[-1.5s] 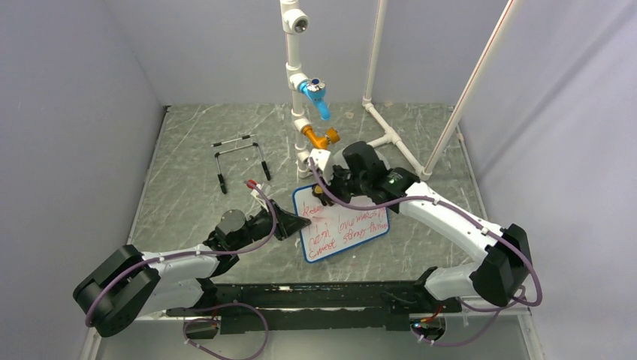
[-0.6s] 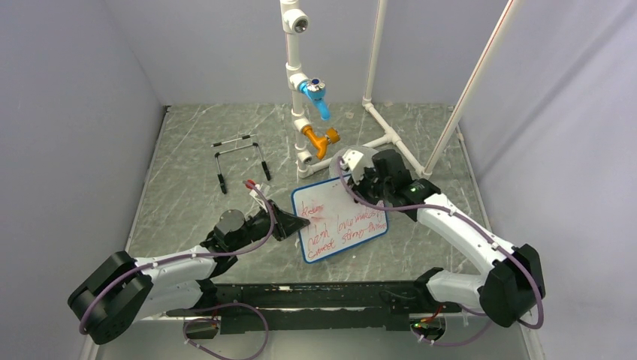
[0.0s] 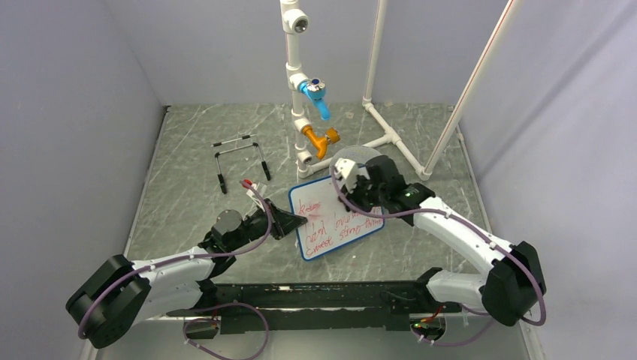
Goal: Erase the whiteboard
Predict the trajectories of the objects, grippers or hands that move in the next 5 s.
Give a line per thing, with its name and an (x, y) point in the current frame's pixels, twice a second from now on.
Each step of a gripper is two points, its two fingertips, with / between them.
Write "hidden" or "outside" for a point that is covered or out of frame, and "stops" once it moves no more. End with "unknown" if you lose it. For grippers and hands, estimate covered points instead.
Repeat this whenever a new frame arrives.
yellow and black eraser: (349, 202) (337, 212) (324, 219) (323, 213) (322, 209) (317, 211) (312, 213) (310, 216) (318, 210) (323, 203) (321, 202)
robot's right gripper: (348, 201)/(348, 200) (328, 197)/(328, 196) (325, 215)/(325, 213) (323, 206)/(323, 205) (328, 198)/(328, 197) (320, 217)/(320, 216) (310, 202)/(311, 200) (319, 213)/(319, 212) (314, 205)/(314, 203) (325, 214)/(326, 213) (330, 197)/(330, 196)

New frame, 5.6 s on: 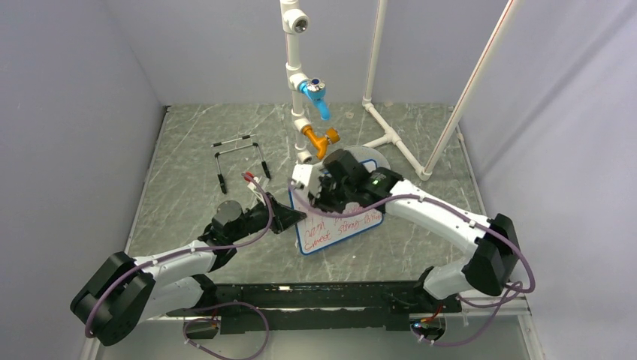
yellow and black eraser: (318, 201) (319, 211) (353, 196) (361, 206) (363, 221) (365, 236) (357, 253) (361, 263) stops
robot's left gripper: (306, 216)/(306, 216) (307, 218)/(307, 218) (305, 218)/(305, 218) (304, 219)/(304, 219) (306, 224)/(306, 224) (294, 215)/(294, 215) (292, 213)/(292, 213) (293, 213)/(293, 213) (295, 216)/(295, 216) (307, 210)/(307, 210) (311, 208)/(311, 208)
robot's right gripper: (322, 203)/(322, 202) (323, 217)/(323, 216) (353, 196)/(353, 195) (380, 182)/(381, 182) (331, 192)/(331, 191) (365, 234)/(365, 233) (362, 254)/(362, 251) (359, 262)/(356, 242) (363, 199)/(365, 169) (361, 195)/(359, 168) (356, 205)/(353, 191)

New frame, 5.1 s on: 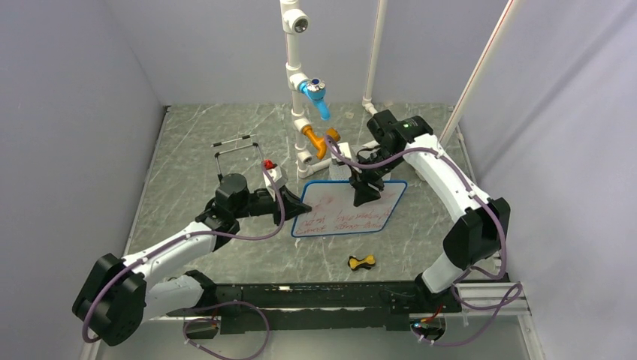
yellow and black eraser: (361, 263) (361, 263) (361, 263) (361, 263) (361, 263) (361, 263) hidden hidden hidden (295, 229) (293, 216)
robot's left gripper: (311, 208)/(311, 208) (312, 209)/(312, 209) (310, 208)/(310, 208) (284, 186)/(299, 210) (343, 233)/(350, 265) (361, 250)/(364, 271) (363, 261)/(364, 272) (363, 262)/(364, 268) (350, 264)/(350, 264) (292, 235)/(292, 235) (292, 218)/(292, 218)
robot's right gripper: (355, 204)/(352, 192) (356, 205)/(354, 198) (359, 201)/(359, 200) (357, 197)/(357, 196) (351, 206)/(351, 205) (350, 207)/(350, 206) (350, 207)/(350, 206) (350, 207)/(350, 206) (349, 208)/(349, 207) (342, 205)/(342, 204) (341, 207)/(341, 206)

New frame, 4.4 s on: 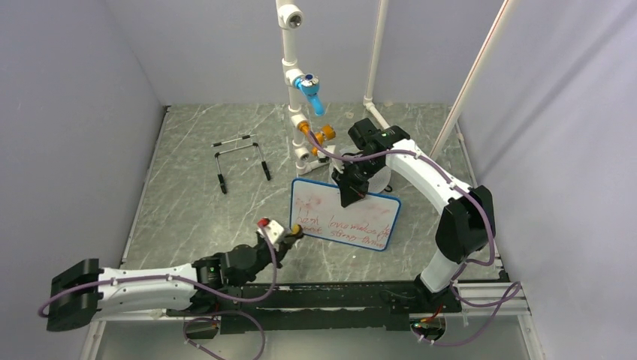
yellow and black eraser: (296, 231) (293, 218) (293, 206) (302, 201) (302, 195) (303, 209) (303, 199) (306, 197) (299, 202) (306, 194) (306, 206)
robot's left gripper: (296, 237)/(296, 237) (291, 220)/(291, 220) (292, 212)/(292, 212) (301, 205)/(301, 205) (301, 199)/(301, 199) (300, 214)/(300, 214) (300, 202)/(300, 202) (310, 203)/(310, 203) (297, 208)/(297, 208) (306, 200)/(306, 200) (308, 206)/(308, 206)

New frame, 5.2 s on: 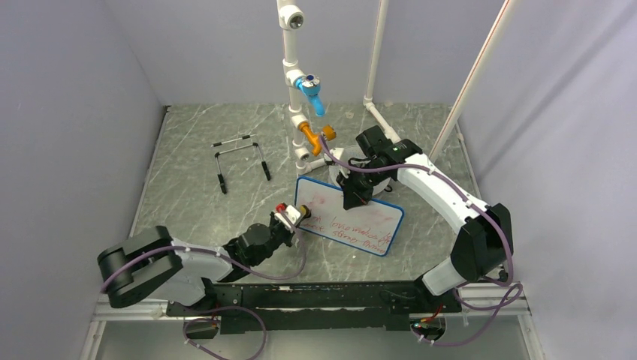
yellow and black eraser: (304, 212) (304, 207) (307, 203) (303, 220) (303, 219) (305, 224) (300, 228) (311, 215) stops
robot's left gripper: (302, 215)/(302, 215) (302, 213)/(302, 213) (305, 207)/(305, 207) (301, 224)/(301, 224) (303, 218)/(303, 218) (303, 230)/(303, 230) (298, 233)/(298, 233) (310, 217)/(310, 217) (307, 219)/(307, 219) (305, 227)/(305, 227) (309, 217)/(309, 217)

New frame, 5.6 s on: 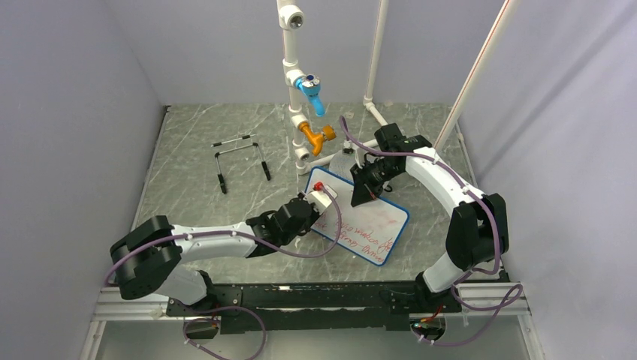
robot's left gripper: (316, 205)/(316, 205) (313, 231)/(313, 231) (311, 224)/(311, 224) (315, 203)/(315, 203) (316, 198)/(316, 198) (305, 218)/(305, 218) (304, 222)/(304, 222) (322, 203)/(322, 203) (324, 208)/(324, 208) (317, 238)/(317, 238) (316, 233)/(316, 233)

